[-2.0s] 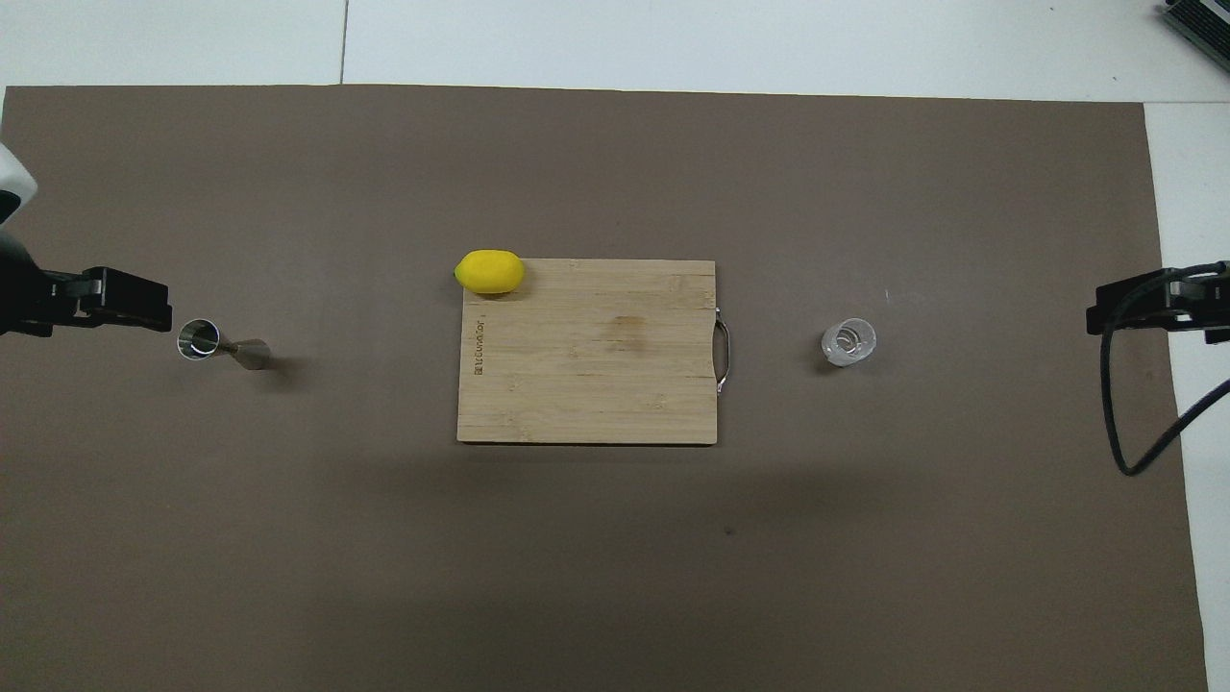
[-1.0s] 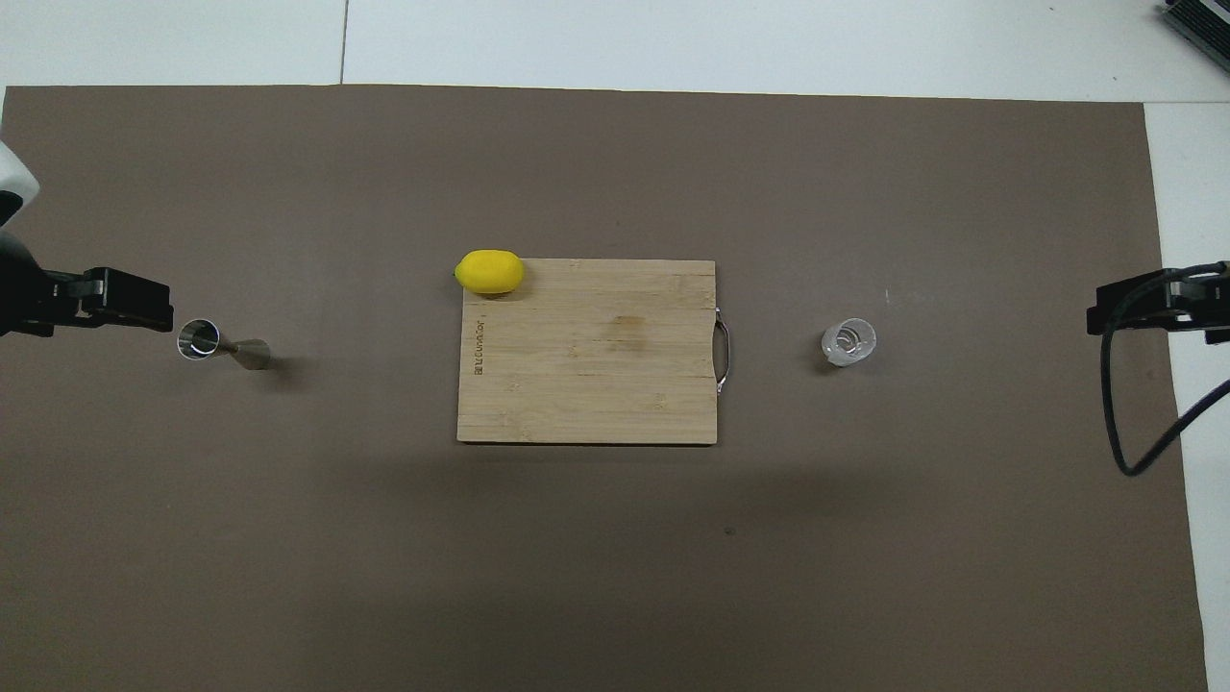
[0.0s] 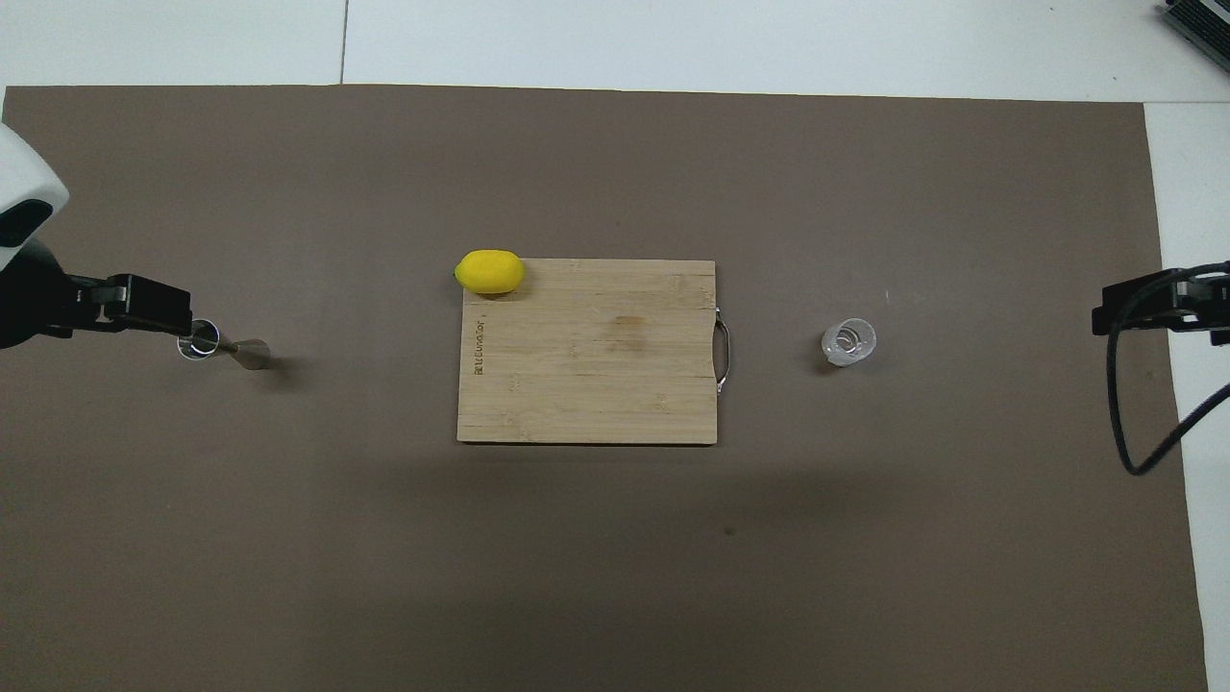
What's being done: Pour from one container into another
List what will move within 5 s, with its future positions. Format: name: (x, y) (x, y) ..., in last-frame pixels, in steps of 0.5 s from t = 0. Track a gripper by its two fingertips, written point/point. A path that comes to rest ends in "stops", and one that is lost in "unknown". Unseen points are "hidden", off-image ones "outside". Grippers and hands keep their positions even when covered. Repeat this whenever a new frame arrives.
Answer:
robot's left gripper: (179, 321)/(68, 323) (128, 315)/(29, 334) (85, 331)/(8, 366) (71, 330)/(30, 342) (70, 340)/(58, 313) (108, 353)/(109, 297) (116, 362)/(125, 293) (153, 382)/(159, 308) (171, 387)/(172, 316) (189, 378)/(185, 306) (204, 373)/(201, 302)
robot's right gripper: (1211, 332)/(1100, 322) (1213, 355)/(1107, 330) (1208, 394)/(1137, 333) (1138, 405)/(1093, 328) (1010, 397)/(979, 322) (974, 373)/(963, 297) (926, 375)/(918, 308) (893, 387)/(883, 323) (875, 377)/(869, 313) (860, 375)/(854, 312) (850, 372)/(844, 310)

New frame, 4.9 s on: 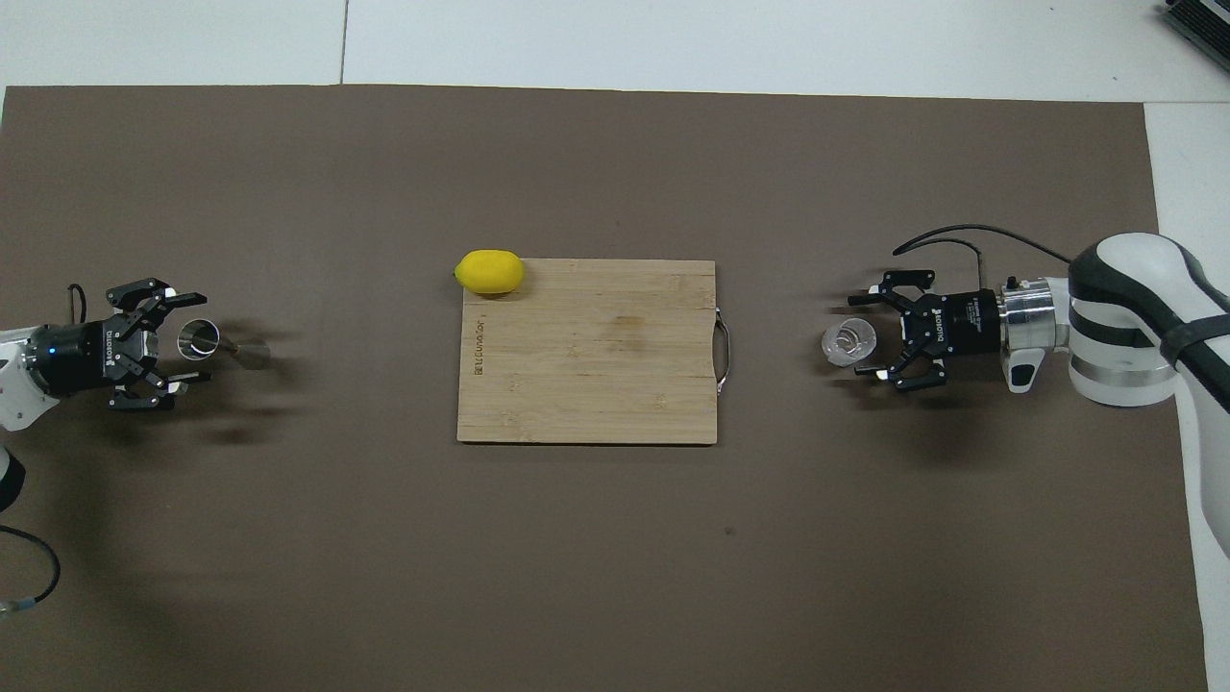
metal jigger: (221, 346) (221, 346) (221, 346) (221, 346) (225, 343) (252, 331) (330, 336) (457, 345) (529, 329) (594, 331) (611, 336)
small clear glass: (848, 342) (847, 340) (846, 338) (846, 336) (848, 332) (859, 307) (874, 283) (874, 264) (858, 269) (807, 277) (793, 283)
robot's left gripper: (202, 372)/(198, 301) (210, 370)/(208, 304) (211, 367)/(209, 309) (214, 358)/(212, 317) (216, 356)/(216, 317) (247, 340)/(248, 298) (337, 359)/(341, 315) (451, 357)/(451, 313) (550, 336)/(541, 294) (608, 334)/(594, 294) (635, 341)/(621, 302)
robot's right gripper: (851, 372)/(845, 309) (846, 368)/(841, 314) (842, 365)/(838, 317) (838, 358)/(835, 325) (840, 351)/(837, 318) (853, 327)/(851, 291) (859, 298)/(859, 258) (860, 290)/(861, 250) (838, 298)/(839, 257) (796, 304)/(795, 263) (769, 308)/(768, 266)

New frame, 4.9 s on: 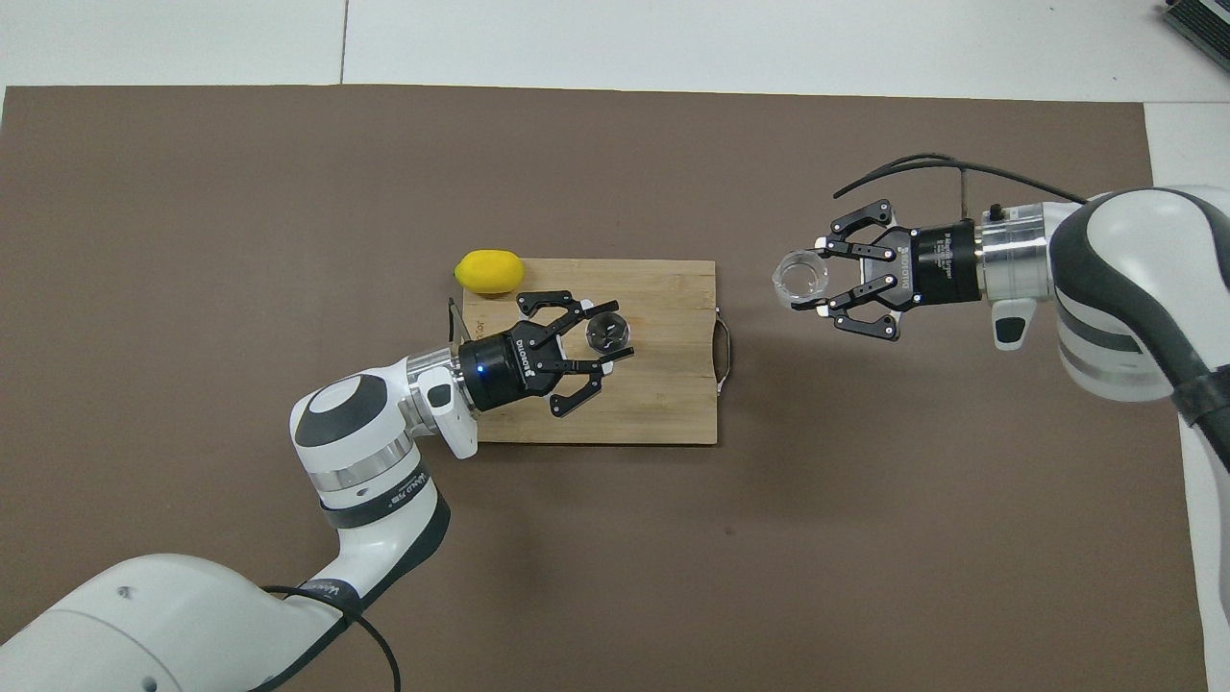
small clear glass: (801, 281) (757, 291) (737, 301) (709, 308) (695, 308) (690, 302) (671, 311) (663, 313) (654, 310) stops
robot's left gripper: (635, 343)/(621, 304) (637, 343)/(623, 304) (635, 358)/(611, 294) (631, 360)/(604, 291) (582, 361)/(557, 293) (514, 387)/(496, 319) (387, 410)/(376, 338) (285, 460)/(288, 383) (174, 452)/(190, 372) (89, 439)/(115, 356) (53, 423)/(91, 336)
robot's right gripper: (776, 305)/(774, 264) (749, 320)/(745, 279) (735, 330)/(731, 289) (706, 334)/(702, 293) (694, 333)/(689, 291) (681, 327)/(676, 284) (670, 336)/(664, 294) (668, 338)/(662, 297) (662, 329)/(657, 287) stops

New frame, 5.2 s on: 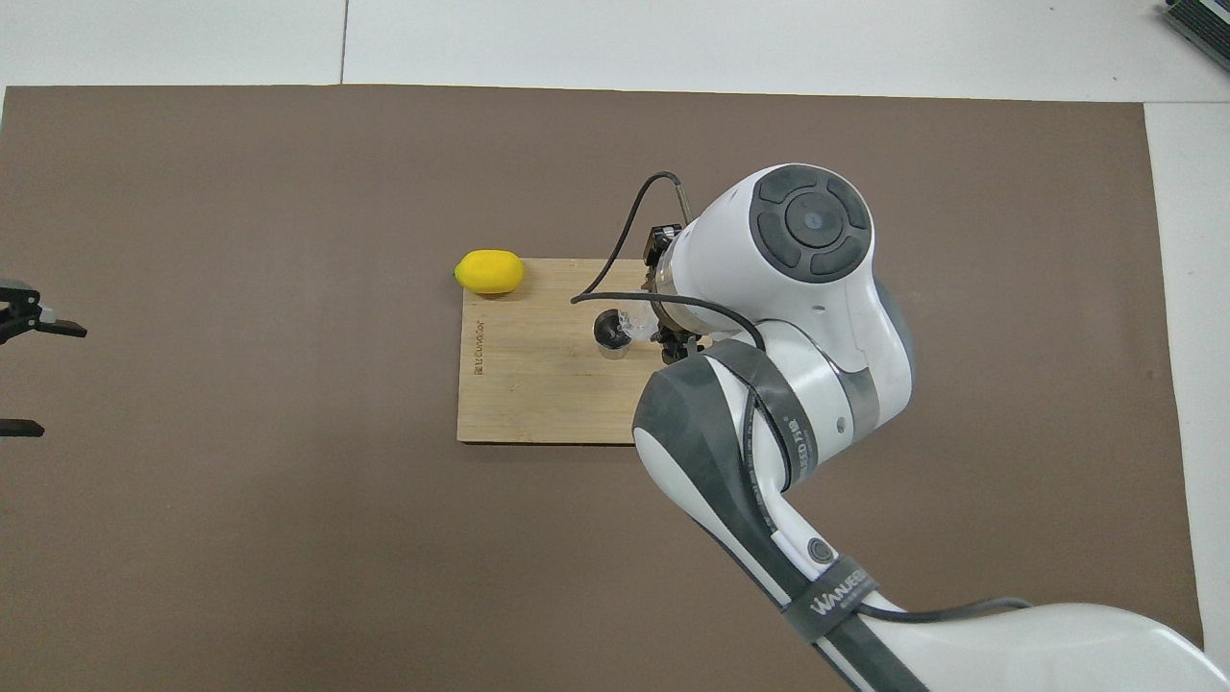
small clear glass: (642, 319) (643, 321) (640, 323) (641, 323) (640, 323) hidden hidden hidden hidden (642, 311) (669, 281)
robot's left gripper: (32, 423)/(71, 332) (15, 420)/(57, 322) (47, 430)/(62, 323) (67, 448)/(31, 349) (105, 434)/(12, 397) (95, 429)/outside (81, 430)/outside (76, 422)/outside (110, 406)/(6, 388) (126, 341)/(24, 329) (117, 326)/(11, 317)
robot's right gripper: (660, 335)/(652, 293) (662, 335)/(653, 294) (659, 337)/(649, 296) (655, 338)/(645, 298) (654, 338)/(643, 297) (650, 340)/(638, 299) (653, 338)/(641, 298) (654, 337)/(642, 297) (654, 337)/(641, 297) (641, 344)/(631, 303) (672, 312)/(667, 269)

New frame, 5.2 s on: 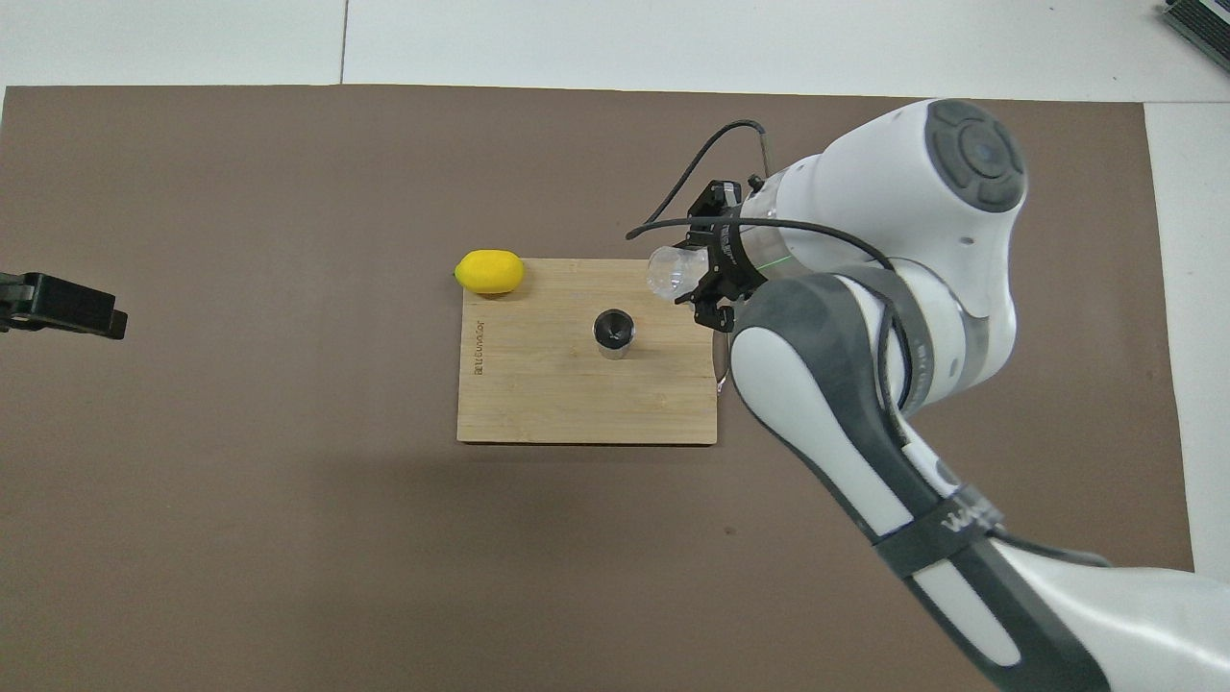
small clear glass: (678, 271) (736, 244) (820, 245) (849, 287) (833, 307) (833, 317) (845, 323) (858, 328) (868, 333) stops
robot's left gripper: (112, 324)/(4, 319) (138, 321)/(31, 315) (154, 328)/(50, 325) (163, 323)/(59, 326) (161, 318)/(56, 321) (163, 315)/(57, 318) (163, 311)/(57, 314) (161, 310)/(55, 313) (128, 311)/(21, 318) (136, 312)/(30, 317) (140, 312)/(33, 316)
robot's right gripper: (686, 294)/(685, 251) (766, 252)/(770, 210) (826, 273)/(829, 232) (835, 316)/(838, 279) (825, 321)/(829, 286) (815, 340)/(819, 305) (838, 345)/(841, 310) (846, 350)/(849, 315) (858, 354)/(862, 319) (859, 355)/(864, 318) (870, 364)/(880, 300)

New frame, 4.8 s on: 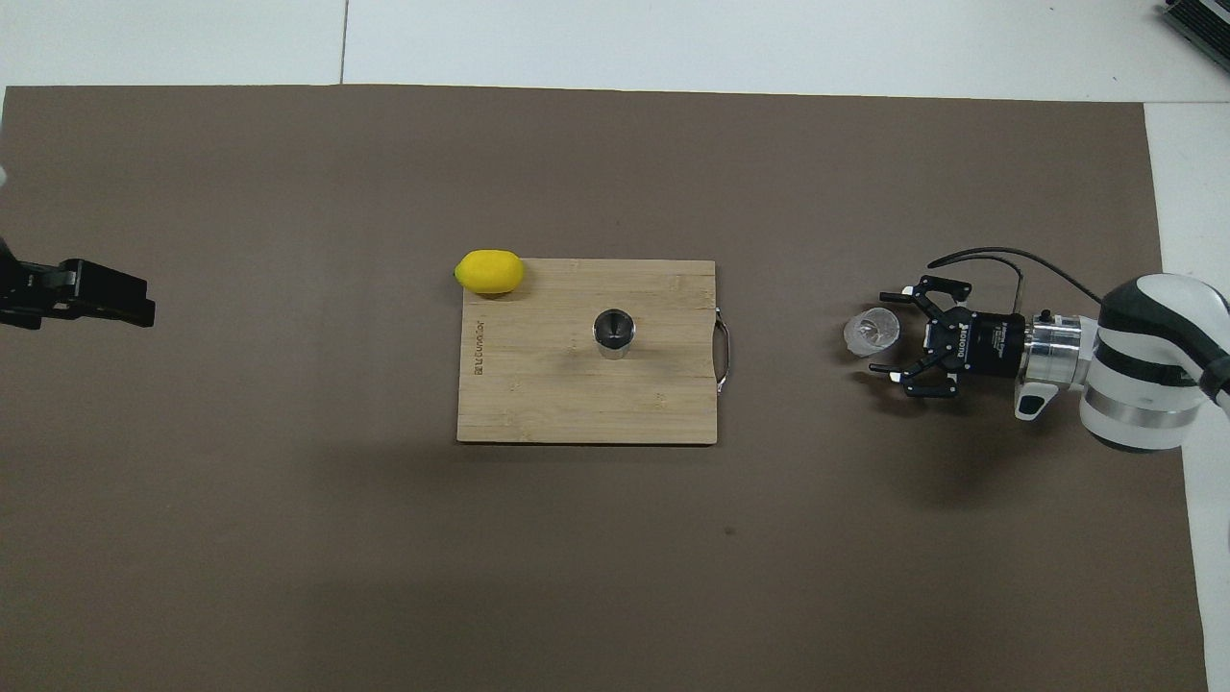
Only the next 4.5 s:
robot's left gripper: (143, 312)/(37, 316) (141, 312)/(35, 316) (147, 312)/(41, 315) (155, 313)/(49, 315) (158, 309)/(52, 310) (170, 306)/(64, 306) (162, 312)/(56, 313) (121, 310)/(11, 315) (116, 307)/(6, 312) (98, 328)/outside
robot's right gripper: (866, 369)/(875, 305) (893, 359)/(900, 291) (961, 374)/(951, 299) (1008, 372)/(959, 311) (1036, 351)/(959, 318) (1127, 356)/(1035, 324) (1191, 369)/(1090, 347) (1183, 366)/(1073, 353) (1208, 358)/(1095, 343) (1210, 358)/(1097, 343)

